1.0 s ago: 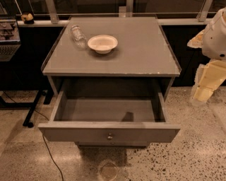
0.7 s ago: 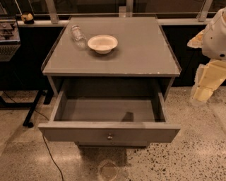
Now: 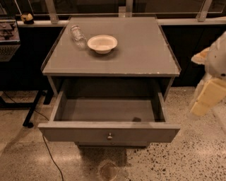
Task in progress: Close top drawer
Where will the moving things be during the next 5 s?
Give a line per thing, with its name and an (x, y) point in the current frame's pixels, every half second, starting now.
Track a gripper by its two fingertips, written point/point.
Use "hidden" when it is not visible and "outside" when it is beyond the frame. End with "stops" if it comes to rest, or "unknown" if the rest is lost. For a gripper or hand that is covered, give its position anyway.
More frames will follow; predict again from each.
gray top drawer: (109, 111) (109, 111) (109, 111) (109, 111) (109, 111) (109, 111) (109, 111) (109, 111) (109, 111) (110, 108) (110, 104)
robot gripper: (192, 59)/(191, 116) (183, 89)/(175, 143) (175, 105)/(167, 142) (169, 114)/(165, 132) (167, 119)/(167, 123) (165, 126)/(165, 129) (158, 137)/(158, 140) (151, 143)/(151, 146) (145, 139)/(144, 141) (141, 133)/(141, 135) (139, 128)/(138, 130)

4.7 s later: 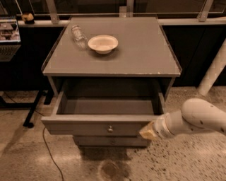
gray top drawer: (110, 107) (110, 103) (110, 101) (110, 101) (110, 100) (110, 99) (110, 98) (110, 96) stops
robot gripper: (140, 131)/(139, 133) (138, 127)/(137, 129) (136, 124)/(136, 126) (135, 120)/(134, 122) (133, 117)/(133, 119) (131, 112)/(130, 114) (129, 107)/(128, 109) (128, 103)/(127, 105) (129, 101)/(128, 103) (134, 106)/(133, 108) (137, 111)/(136, 113)

